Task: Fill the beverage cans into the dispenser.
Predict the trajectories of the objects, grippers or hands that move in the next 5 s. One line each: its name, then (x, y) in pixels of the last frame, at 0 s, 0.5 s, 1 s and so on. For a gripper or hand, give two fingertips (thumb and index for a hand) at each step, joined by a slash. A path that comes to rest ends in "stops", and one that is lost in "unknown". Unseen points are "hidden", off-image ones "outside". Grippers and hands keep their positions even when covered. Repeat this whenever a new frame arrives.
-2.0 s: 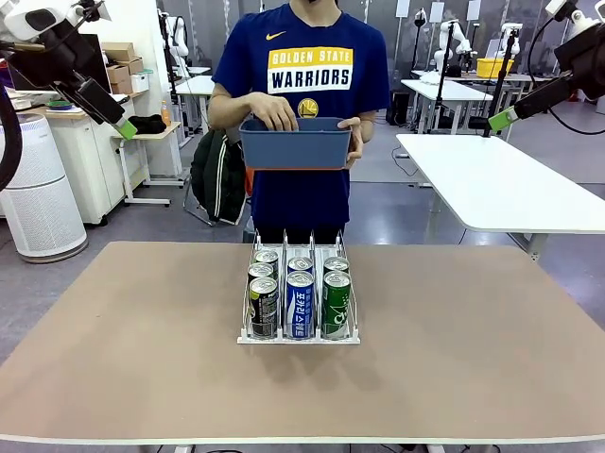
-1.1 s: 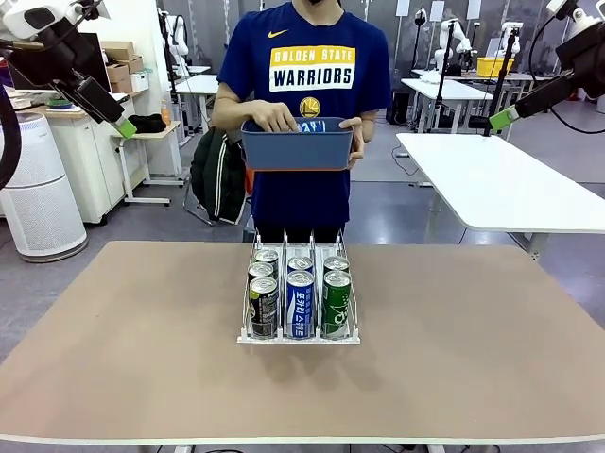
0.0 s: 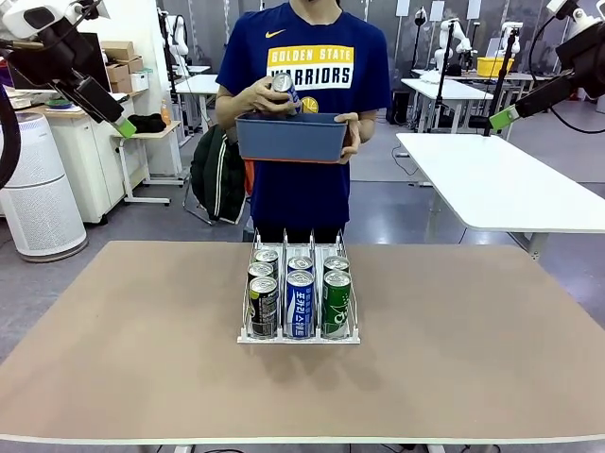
blue Pocari Sweat can: (286, 94) (290, 97) (209, 80) (163, 132) (170, 139) (169, 137) (160, 141) stops
blue-grey plastic bin: (291, 137) (288, 135) (298, 137) (300, 122) (309, 132) (302, 129) (298, 133) (292, 132) stops
hand on the left: (274, 80)/(289, 97) (281, 89)/(298, 109) (229, 83)/(196, 73) (188, 135)/(144, 133) (195, 142)/(148, 138) (194, 138)/(147, 136) (184, 139)/(139, 139) (186, 140)/(138, 140) (184, 139)/(136, 140) stops
hand on the right: (335, 119)/(342, 152) (332, 116)/(338, 149) (341, 120)/(350, 153) (345, 102)/(355, 138) (353, 114)/(364, 147) (345, 112)/(354, 145) (342, 115)/(350, 149) (337, 113)/(346, 147) stops
robot's left gripper: (131, 136)/(106, 121) (131, 136)/(106, 121) (131, 136)/(106, 121) (131, 136)/(106, 121) (133, 135)/(108, 119) (147, 128)/(123, 111) (165, 130)/(140, 116) (170, 135)/(146, 121) (165, 135)/(141, 121) (164, 140)/(140, 126) (160, 142)/(143, 132)

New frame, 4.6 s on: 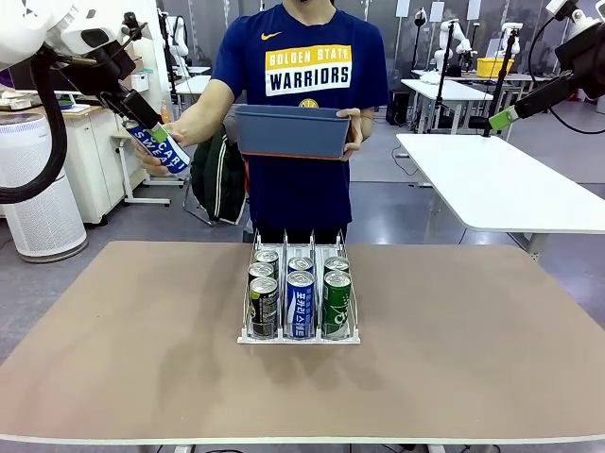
blue Pocari Sweat can: (157, 144) (156, 143) (155, 143) (155, 143) (155, 144) (156, 145) (155, 145) (157, 146) (160, 151) (180, 165) (230, 196)
blue-grey plastic bin: (291, 131) (291, 131) (291, 130) (291, 130) (290, 130) (295, 128) (311, 134) (317, 135) (317, 134) (313, 139) (309, 142)
hand on the left: (181, 139)/(135, 143) (181, 138)/(135, 143) (181, 137)/(135, 143) (181, 137)/(135, 143) (180, 125)/(127, 143) (182, 109)/(118, 146) (182, 117)/(122, 156) (184, 112)/(132, 150) (229, 112)/(212, 147) (254, 120)/(259, 156) (251, 123)/(256, 158)
hand on the right: (337, 113)/(345, 147) (337, 113)/(345, 147) (337, 113)/(345, 146) (337, 112)/(345, 145) (337, 111)/(345, 144) (342, 109)/(351, 143) (356, 113)/(368, 148) (362, 115)/(374, 148) (361, 114)/(372, 148) (357, 120)/(369, 153) (353, 121)/(365, 153)
robot's left gripper: (163, 140)/(139, 126) (160, 141)/(145, 132) (155, 135)/(153, 134) (160, 137)/(149, 130) (156, 137)/(153, 136) (159, 139)/(148, 133) (156, 138)/(151, 134) (161, 141)/(147, 133) (163, 144)/(148, 136) (183, 153)/(163, 144) (248, 196)/(229, 186)

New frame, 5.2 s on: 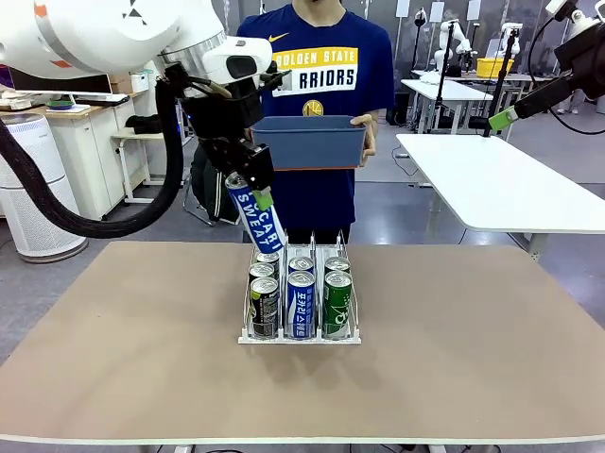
blue Pocari Sweat can: (255, 212) (257, 214) (272, 250) (288, 280) (294, 284) (297, 286) (297, 282) (295, 280) (296, 282) (300, 289) (303, 301)
blue can with Korean lettering: (300, 305) (300, 305) (300, 305) (300, 305) (300, 304) (301, 300) (301, 292) (303, 287) stops
blue Pocari Sweat can: (300, 288) (300, 288) (300, 288) (300, 288) hidden hidden hidden hidden hidden hidden (299, 274)
robot's left gripper: (267, 206)/(249, 196) (268, 209)/(250, 199) (286, 243)/(262, 234) (300, 276)/(280, 263) (309, 281)/(290, 268) (308, 281)/(290, 269) (309, 269)/(291, 259) (306, 277)/(292, 264) (306, 280)/(293, 266) (313, 294)/(300, 278) (317, 301)/(303, 283)

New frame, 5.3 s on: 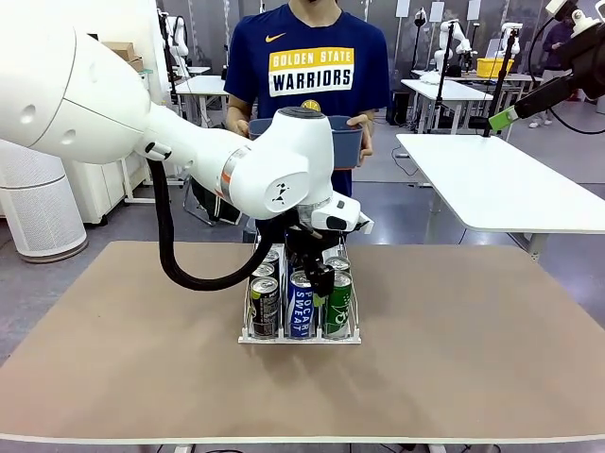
green soda can: hidden hidden hidden hidden hidden hidden hidden hidden hidden (324, 92) (368, 66)
hand on the left: (248, 130)/(252, 160) (247, 128)/(251, 157) (247, 124)/(252, 156) (249, 124)/(252, 157) (258, 121)/(253, 158) (265, 119)/(255, 159) (265, 120)/(256, 157) (268, 116)/(258, 155) (268, 116)/(257, 154) (267, 116)/(255, 154) (262, 120)/(250, 156)
hand on the right: (348, 122)/(361, 153) (346, 120)/(359, 151) (346, 119)/(360, 150) (347, 120)/(360, 151) (349, 122)/(362, 153) (351, 122)/(366, 155) (354, 114)/(378, 156) (331, 121)/(322, 127) (325, 115)/(314, 123) (331, 94)/(317, 102) (368, 66)/(358, 77)
robot's left gripper: (321, 305)/(302, 280) (323, 298)/(301, 271) (322, 284)/(299, 256) (322, 288)/(299, 260) (286, 258)/(264, 233) (177, 207)/(164, 180) (115, 160)/(98, 134) (116, 150)/(94, 126) (124, 143)/(101, 121) (121, 129)/(98, 108) (125, 130)/(101, 109)

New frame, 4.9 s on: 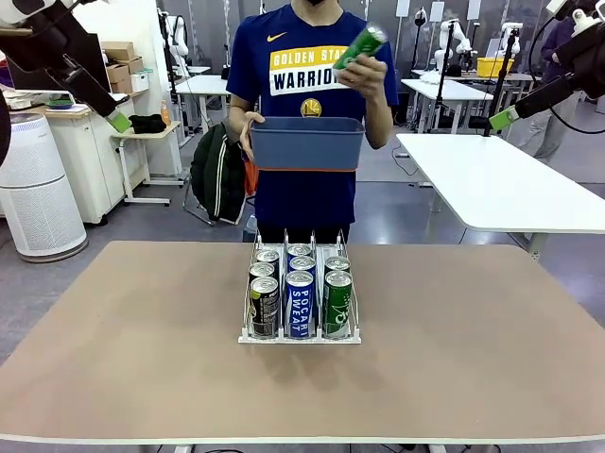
green soda can: (360, 52) (401, 120) (407, 124) (411, 130) (411, 143) (414, 149) stops
blue-grey plastic bin: (306, 143) (294, 146) (293, 152) (289, 155) (286, 153) (287, 155) stops
hand on the left: (264, 120)/(252, 157) (253, 122)/(238, 156) (251, 126)/(237, 163) stops
hand on the right: (362, 56)/(343, 63) (390, 109)/(419, 130) (391, 112)/(424, 133) (394, 116)/(429, 139) (396, 126)/(432, 148) (398, 130)/(434, 156) stops
robot's right gripper: (504, 120)/(492, 125) (504, 120)/(492, 125) (504, 120)/(492, 125) (504, 120)/(492, 125) (504, 120)/(492, 125) (504, 120)/(492, 125) (506, 122)/(494, 128) (490, 114)/(476, 122) (474, 112)/(459, 122) (464, 117)/(450, 128) (446, 131)/(434, 143)

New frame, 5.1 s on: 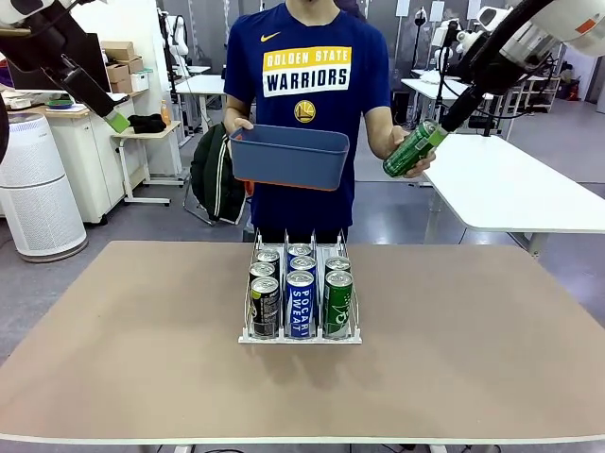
green soda can: (414, 149) (412, 151) (409, 154) (408, 155) (407, 156) (406, 157) (406, 158) (406, 158) (406, 158) (421, 187) (435, 217)
blue-grey plastic bin: (288, 157) (288, 157) (287, 157) (286, 157) (288, 156) (288, 155) (288, 157) (289, 159) (294, 160) (298, 157) (302, 154)
hand on the right: (397, 130)/(435, 156) (395, 133)/(433, 158) (394, 135)/(430, 160) (393, 136)/(429, 162) (393, 137)/(429, 163) (395, 139)/(431, 161) (398, 132)/(444, 159) (401, 117)/(466, 158) (407, 121)/(469, 160) (390, 124)/(433, 162) (373, 127)/(397, 165)
robot's right gripper: (442, 132)/(431, 144) (428, 135)/(415, 149) (417, 146)/(408, 156) (417, 147)/(411, 154) (419, 146)/(411, 155) (419, 146)/(411, 155) (419, 147)/(411, 156) (419, 147)/(411, 156) (419, 147)/(411, 156) (421, 149)/(412, 156) (454, 170)/(436, 174)

